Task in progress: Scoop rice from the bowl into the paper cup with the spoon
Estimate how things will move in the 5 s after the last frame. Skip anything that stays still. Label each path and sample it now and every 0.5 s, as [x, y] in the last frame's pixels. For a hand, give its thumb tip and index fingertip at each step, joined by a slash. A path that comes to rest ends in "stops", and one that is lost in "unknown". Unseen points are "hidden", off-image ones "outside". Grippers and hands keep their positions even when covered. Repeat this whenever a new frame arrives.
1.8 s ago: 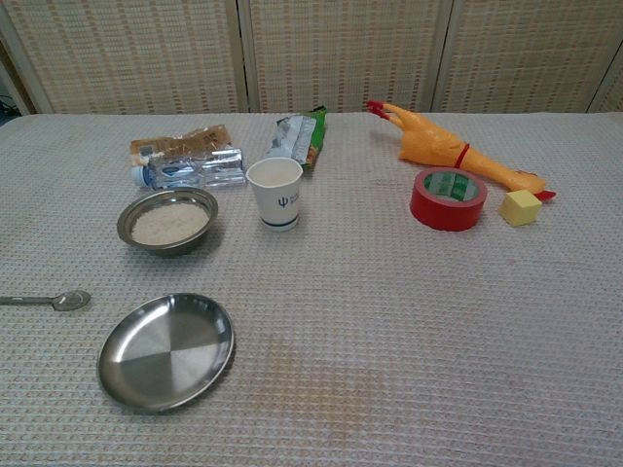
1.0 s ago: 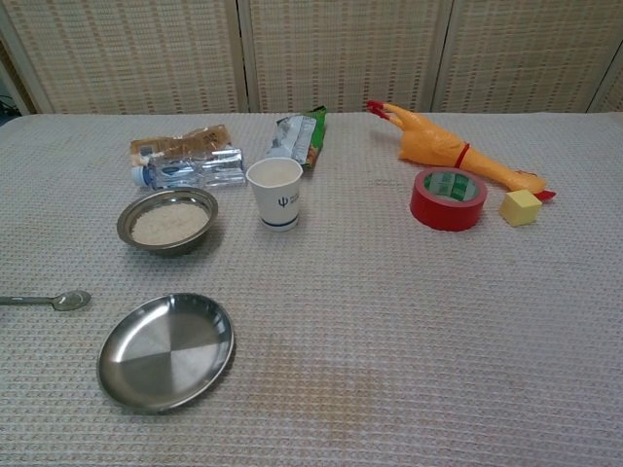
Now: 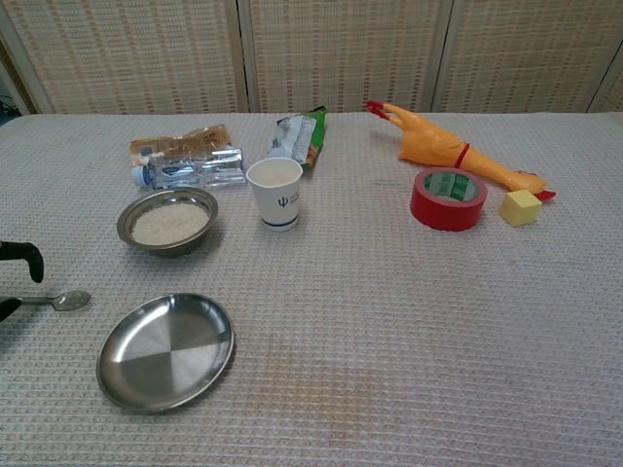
metal spoon: [51, 301] [51, 301] [46, 303] [38, 296] [37, 262] [61, 217] [100, 195] [129, 197] [137, 206] [146, 216] [150, 225]
left robot hand: [20, 302]/[38, 281] [24, 306]/[36, 292] [21, 308]/[28, 296] [12, 299]/[17, 289] [8, 264]/[13, 254] [31, 215]/[36, 207] [68, 191]/[73, 182] [99, 192]/[105, 182] [112, 201]/[119, 190] [122, 211]/[128, 199] [124, 217]/[131, 206]

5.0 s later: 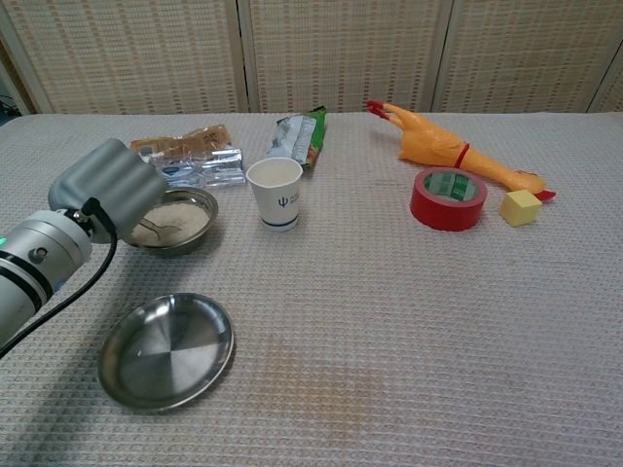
metal spoon: [150, 225] [148, 216] [140, 205] [141, 204] [154, 179] [185, 158] [217, 159] [240, 161] [250, 154] [257, 151] [257, 151]
left robot hand: [124, 217]/[131, 206] [123, 207]/[129, 198] [111, 196]/[116, 188] [110, 198]/[114, 191] [125, 175]/[127, 170] [160, 154]/[162, 150] [187, 155]/[189, 150] [208, 154]/[210, 149] [221, 143]/[224, 137] [229, 136]/[233, 127] [230, 136]/[236, 125]

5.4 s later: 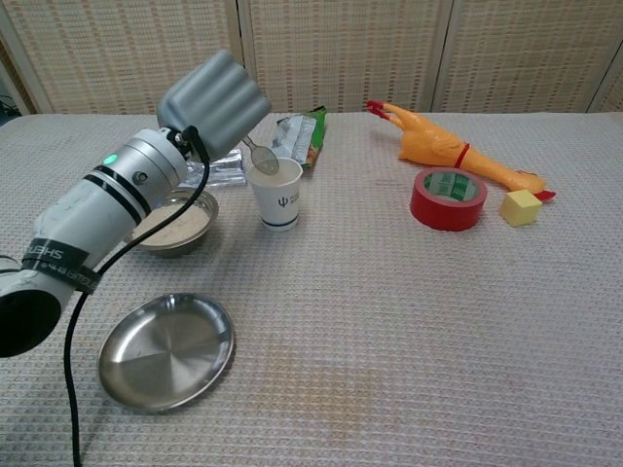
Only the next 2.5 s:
metal spoon: [256, 151] [235, 151] [171, 255] [164, 310] [175, 345] [176, 345]
left robot hand: [231, 136]/[237, 125] [205, 140]/[211, 131] [136, 246]/[143, 237] [131, 297]/[159, 262] [144, 329]/[199, 262] [73, 254]/[126, 161]

